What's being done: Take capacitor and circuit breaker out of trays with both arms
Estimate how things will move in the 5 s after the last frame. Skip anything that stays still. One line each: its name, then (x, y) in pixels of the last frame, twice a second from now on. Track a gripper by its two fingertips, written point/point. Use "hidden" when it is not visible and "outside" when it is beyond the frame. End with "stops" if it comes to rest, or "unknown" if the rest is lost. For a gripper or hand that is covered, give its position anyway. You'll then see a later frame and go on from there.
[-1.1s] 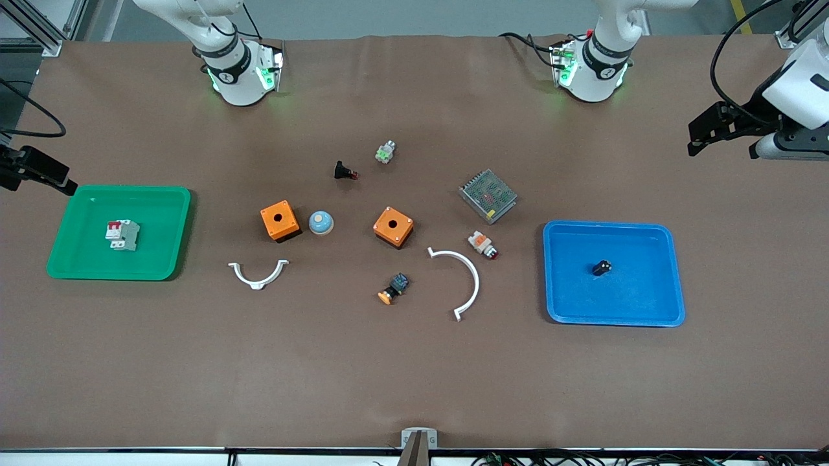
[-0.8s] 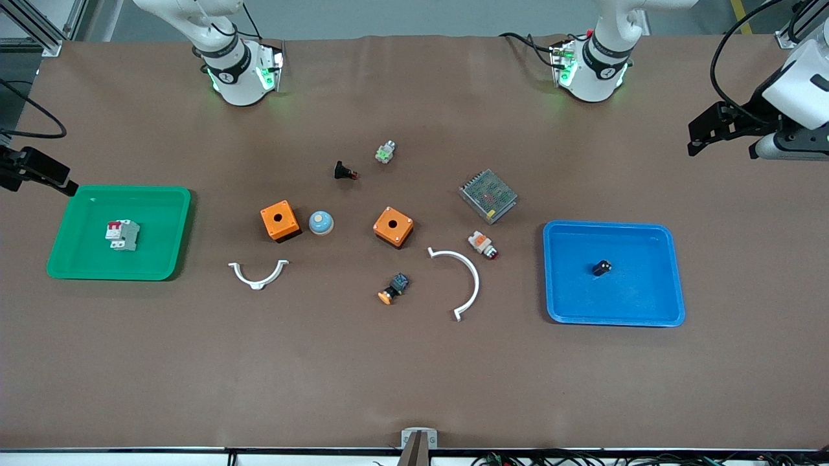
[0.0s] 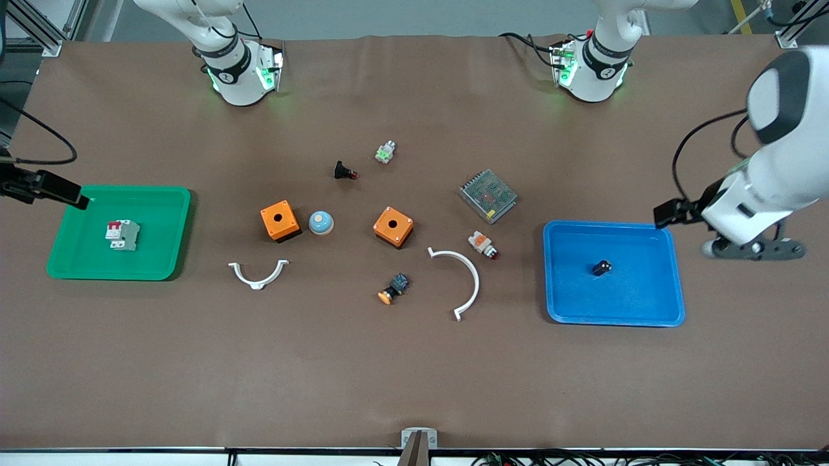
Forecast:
white and red circuit breaker: (122, 234) (122, 234) (122, 234) (122, 234) (122, 234) (122, 234) (122, 234) (105, 220) (185, 208) (285, 221) (328, 231)
robot's left gripper: (660, 223)/(708, 224) (622, 262)/(663, 263) (601, 270)/(633, 271) (589, 268)/(615, 269) (590, 267)/(611, 268) (595, 272)/(607, 272) (563, 264)/(577, 266) (491, 238)/(505, 239) (442, 216)/(454, 215) (432, 212)/(443, 210) (433, 226)/(459, 221)
robot's right gripper: (34, 198)/(83, 204) (70, 228)/(114, 234) (51, 228)/(89, 228) (94, 229)/(128, 229) (93, 226)/(124, 225) (103, 229)/(126, 228) (109, 232)/(123, 231) (90, 217)/(106, 216) (171, 202)/(189, 203) (283, 211)/(299, 213) (321, 224)/(335, 225)

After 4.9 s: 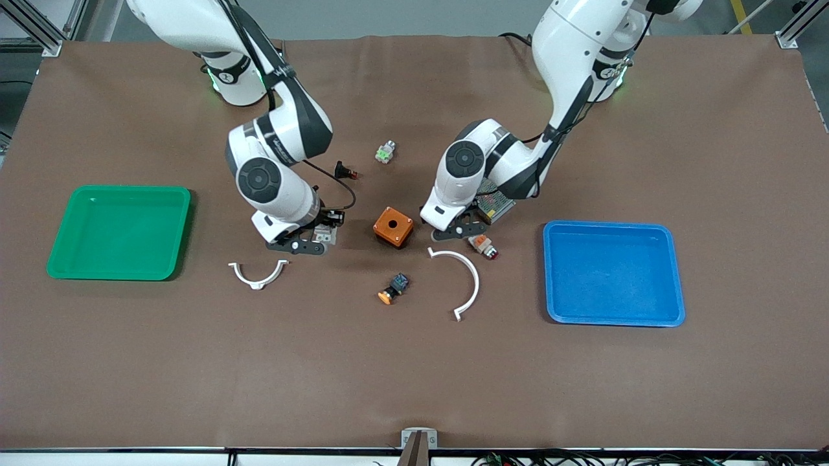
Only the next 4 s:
robot's left gripper: (433, 222)/(456, 218) (473, 250)/(512, 240) (570, 264)/(615, 254) (616, 232)/(670, 223) (679, 196)/(734, 191) (682, 166)/(738, 161) (672, 152)/(725, 147) (673, 147)/(728, 148) (675, 145)/(730, 146)
robot's right gripper: (317, 222)/(332, 224) (332, 228)/(346, 229) (315, 216)/(344, 218) (206, 196)/(245, 198) (101, 182)/(145, 183) (46, 163)/(97, 165) (28, 163)/(82, 165) (26, 177)/(79, 179) (27, 181)/(80, 183)

